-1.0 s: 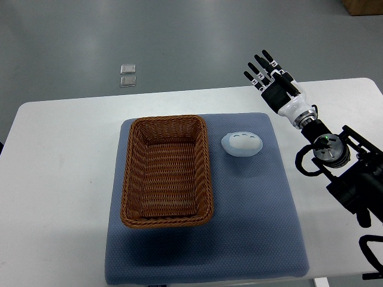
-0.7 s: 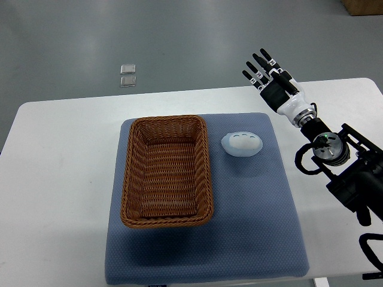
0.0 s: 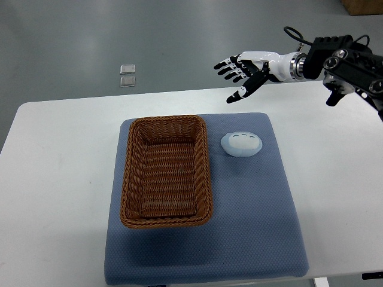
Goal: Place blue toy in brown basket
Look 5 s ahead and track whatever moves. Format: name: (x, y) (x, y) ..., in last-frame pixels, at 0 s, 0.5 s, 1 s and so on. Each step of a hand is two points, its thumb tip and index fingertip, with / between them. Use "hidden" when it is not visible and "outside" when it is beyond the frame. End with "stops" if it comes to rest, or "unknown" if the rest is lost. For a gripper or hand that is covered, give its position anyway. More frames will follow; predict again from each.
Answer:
pale blue plush toy: (242, 144) (242, 144) (242, 144) (241, 145) (241, 146) (238, 117) (195, 118) (159, 150) (170, 165) (167, 162) (167, 162)
five-fingered robot hand: (228, 101)/(215, 68) (229, 128)/(202, 103) (239, 146)/(215, 121) (242, 148)/(222, 127) (244, 150)/(229, 132) (241, 121)/(232, 103) (201, 121)/(190, 103) (164, 152)/(154, 135) (175, 172)/(163, 153) (177, 169)/(155, 145) (181, 110)/(167, 79)

